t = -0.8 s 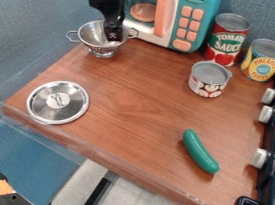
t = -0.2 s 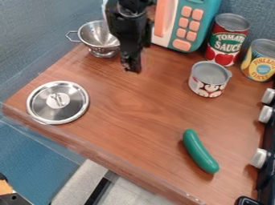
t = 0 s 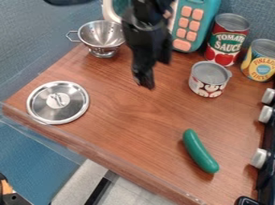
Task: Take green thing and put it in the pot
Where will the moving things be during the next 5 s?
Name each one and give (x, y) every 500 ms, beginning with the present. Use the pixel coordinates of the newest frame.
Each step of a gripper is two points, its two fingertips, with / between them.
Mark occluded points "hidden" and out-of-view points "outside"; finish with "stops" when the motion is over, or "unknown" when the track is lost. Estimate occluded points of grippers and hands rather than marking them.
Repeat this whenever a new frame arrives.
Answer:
green toy cucumber: (199, 152) (199, 152) (200, 151) (201, 149) (203, 147) (194, 109) (171, 51) (126, 10) (115, 14) (113, 25) (110, 35)
black robot gripper: (150, 89)/(166, 63) (162, 121)/(186, 99) (172, 141)/(198, 122) (178, 143)/(197, 127) (184, 144)/(196, 132) (174, 108)/(185, 97) (151, 55)/(160, 45) (109, 16)/(117, 8) (99, 21)/(107, 12) (98, 31)/(105, 22) (96, 42)/(103, 32)

